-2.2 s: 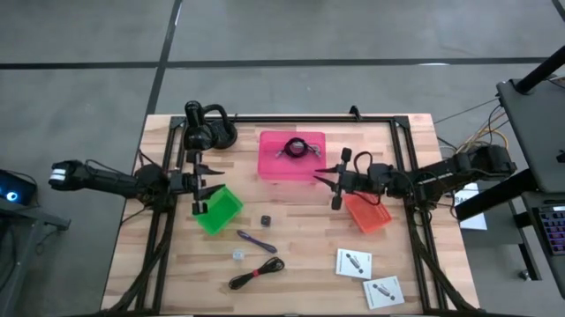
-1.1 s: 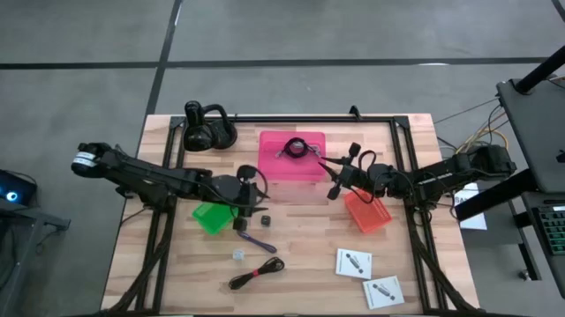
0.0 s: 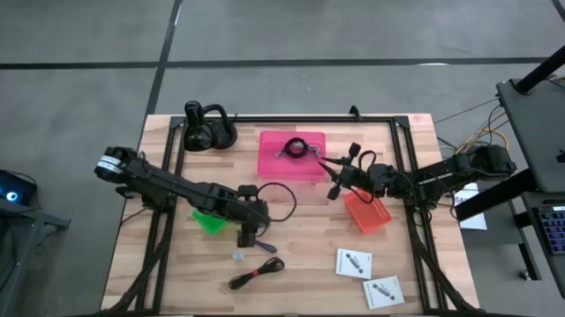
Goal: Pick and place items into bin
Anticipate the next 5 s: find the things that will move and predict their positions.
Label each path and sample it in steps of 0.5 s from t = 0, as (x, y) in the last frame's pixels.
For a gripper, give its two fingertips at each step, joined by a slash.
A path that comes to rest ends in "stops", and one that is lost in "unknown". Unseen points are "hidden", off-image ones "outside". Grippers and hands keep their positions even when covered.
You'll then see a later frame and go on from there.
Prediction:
purple bundled cable: (256, 240) (256, 240) (256, 240) (256, 240) (256, 240) (256, 240) (256, 240) (257, 238) (258, 238) (266, 224) (276, 207)
robot's left gripper: (263, 217)/(263, 226) (257, 226)/(257, 234) (255, 228)/(254, 236) (255, 231)/(254, 239) (256, 234)/(255, 242) (256, 235)/(254, 243) (256, 235)/(255, 243) (256, 238)/(256, 240) (256, 239)/(256, 240) (260, 237)/(260, 238) (272, 219)/(272, 219)

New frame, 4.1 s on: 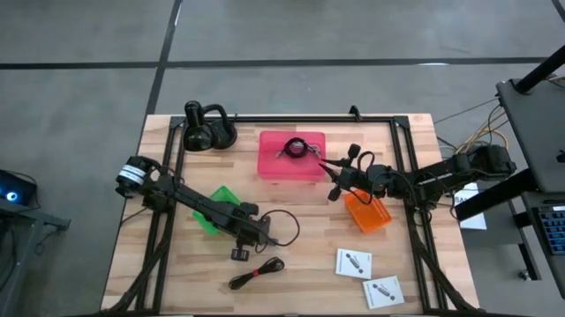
purple bundled cable: (258, 238) (268, 221) (278, 204) (288, 187) (288, 162) (289, 146) (285, 142) (282, 143) (280, 146) (278, 151) (278, 151)
robot's left gripper: (255, 239)/(255, 240) (262, 234)/(262, 234) (276, 214)/(276, 214) (285, 181)/(285, 181) (289, 159)/(289, 159) (286, 144)/(286, 144) (280, 141)/(280, 141) (276, 145)/(276, 145) (277, 145)/(277, 145) (276, 144)/(278, 146) (280, 149)/(282, 151)

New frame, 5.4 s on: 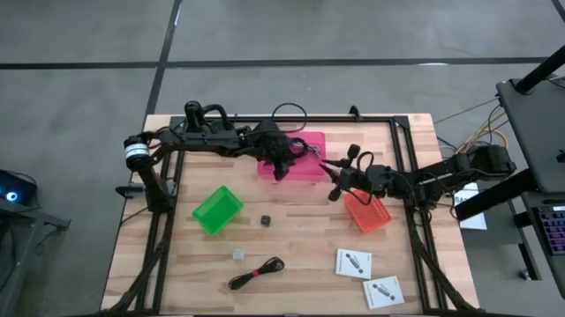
robot's left gripper: (293, 158)/(294, 161) (302, 182)/(302, 186) (296, 222)/(295, 226) (286, 239)/(285, 243) (276, 241)/(277, 244) (274, 248)/(275, 252) (255, 253)/(257, 256) (261, 249)/(264, 252) (268, 258)/(270, 262) (257, 267)/(259, 271) (255, 265)/(262, 276)

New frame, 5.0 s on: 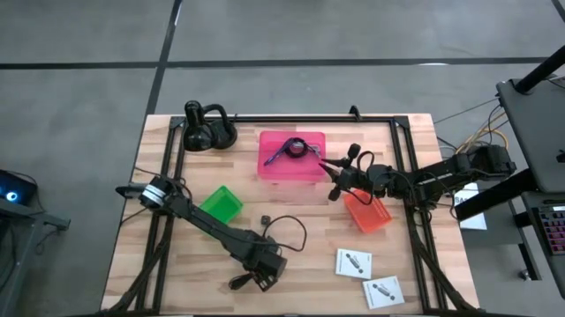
black cable with red tie: (256, 273) (256, 273) (256, 273) (255, 272) (254, 274) (256, 277) (266, 272) (272, 257) (281, 230) (284, 189) (281, 159)
robot's left gripper: (255, 265)/(262, 276) (256, 267)/(261, 279) (255, 269)/(261, 281) (256, 269)/(259, 276) (257, 275)/(258, 277) (261, 279)/(261, 281) (271, 274)/(271, 276) (281, 262)/(280, 265) (282, 222)/(281, 224) (282, 185)/(282, 188) (284, 152)/(285, 155)

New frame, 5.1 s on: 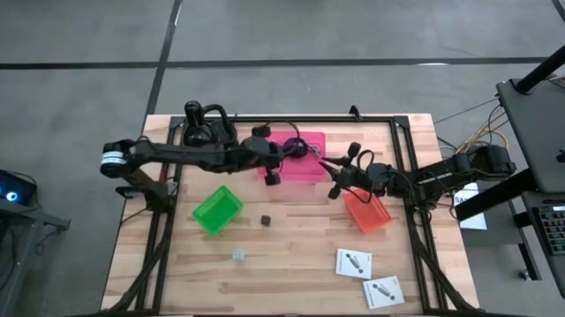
black cable with red tie: (281, 154) (285, 154) (286, 155) (290, 161) (292, 166) stops
robot's left gripper: (285, 149)/(286, 151) (289, 149)/(290, 151) (292, 155)/(293, 158) (292, 153)/(293, 159) (286, 160)/(287, 167) (275, 199)/(276, 206) (274, 224)/(274, 232) (265, 235)/(266, 249) (250, 248)/(253, 260) (241, 250)/(244, 263) (240, 250)/(241, 263)

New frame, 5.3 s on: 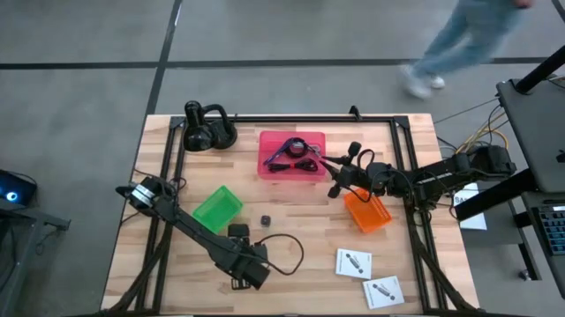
robot's left gripper: (245, 251)/(246, 264) (243, 249)/(243, 262) (244, 250)/(244, 262) (242, 249)/(241, 262) (243, 251)/(242, 262) (242, 253)/(242, 261) (242, 237)/(243, 245) (226, 214)/(231, 220) (214, 216)/(220, 221) (214, 219)/(219, 225) (213, 221)/(219, 226)

